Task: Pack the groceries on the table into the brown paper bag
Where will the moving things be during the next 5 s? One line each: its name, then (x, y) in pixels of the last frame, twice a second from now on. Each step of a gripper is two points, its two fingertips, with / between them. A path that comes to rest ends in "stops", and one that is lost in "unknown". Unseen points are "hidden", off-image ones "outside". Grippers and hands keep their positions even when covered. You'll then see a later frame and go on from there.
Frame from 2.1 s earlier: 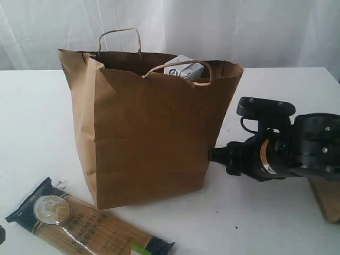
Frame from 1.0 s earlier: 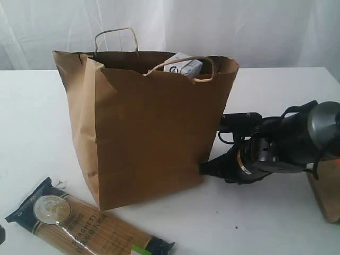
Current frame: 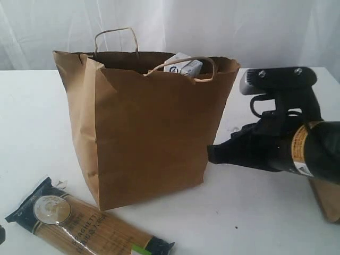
small white wrapped item: (235, 132) (195, 95) (151, 55) hidden hidden hidden hidden hidden hidden hidden hidden
robot's right gripper: (235, 141)/(237, 141) (178, 112)/(180, 110) (154, 67)/(157, 65) (192, 0)/outside (145, 53)/(147, 52) (136, 66)/(157, 57) outside outside (317, 141)/outside (272, 130)/(299, 123) (243, 143)/(264, 139)

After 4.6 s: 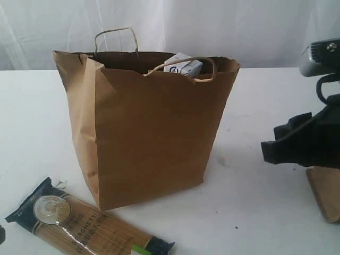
small white wrapped item: (225, 161) (225, 161) (225, 161) hidden hidden hidden hidden hidden hidden (230, 34) (220, 57)
robot's right gripper: (274, 135)/(301, 129) (239, 148)/(259, 145) (234, 154)/(252, 151) (226, 160)/(246, 157) (217, 163)/(236, 159) (224, 161)/(227, 160) (245, 157)/(247, 157) (281, 92)/(283, 91) outside (228, 26)/(230, 26) (216, 57)/(218, 57)

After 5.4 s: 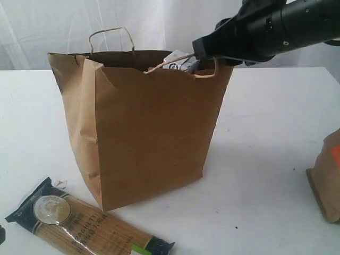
brown pouch with orange label: (328, 177) (328, 177) (328, 177) (328, 177) (328, 177) (328, 175) (327, 167) (328, 129) (323, 31) (257, 20) (180, 25)
robot's right gripper: (203, 55)/(218, 51) (236, 17)/(268, 7) outside outside (326, 168)/outside (319, 180)/outside (314, 184)/outside (339, 146)/outside outside outside (155, 31)/outside

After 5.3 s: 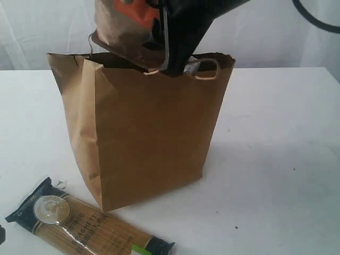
brown pouch with orange label: (133, 29) (132, 42) (131, 55) (131, 63) hidden hidden hidden hidden hidden hidden hidden
white carton: (181, 70) (189, 80) (197, 90) (200, 93) (196, 85) (194, 80) (194, 80) (194, 80) hidden (194, 80) (194, 80)
robot's right gripper: (149, 45)/(159, 9) (149, 68)/(158, 33) (153, 86)/(161, 53) (146, 96)/(160, 55) (148, 86)/(165, 43) (145, 21)/outside (94, 47)/outside (51, 210)/(62, 129) outside/(70, 229) outside/(132, 237) outside/(144, 240)

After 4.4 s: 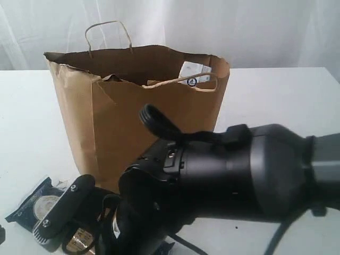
spaghetti packet: (89, 229) (89, 229) (88, 231) (117, 244) (162, 244) (215, 232) (267, 221) (295, 201) (302, 181) (266, 174) (271, 174)
robot's right gripper: outside/(124, 242) outside/(144, 237) outside/(144, 252) outside outside outside outside (303, 205)/(331, 212) (294, 214)/(315, 213) (280, 203)/(296, 200) (270, 167)/(309, 164)

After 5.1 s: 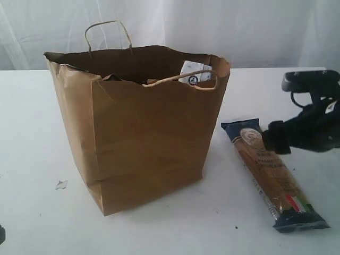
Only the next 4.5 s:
spaghetti packet: (271, 174) (271, 174) (271, 174) (271, 175) (277, 181) (283, 171) (287, 147) (287, 119) (265, 77) (243, 35)
robot's right gripper: (267, 148)/(306, 145) (244, 131)/(276, 125) (227, 141)/(262, 131) (226, 142)/(260, 131) (235, 148)/(254, 144) (243, 121)/(262, 117) (255, 94)/(277, 90) (279, 64)/(305, 60) outside outside

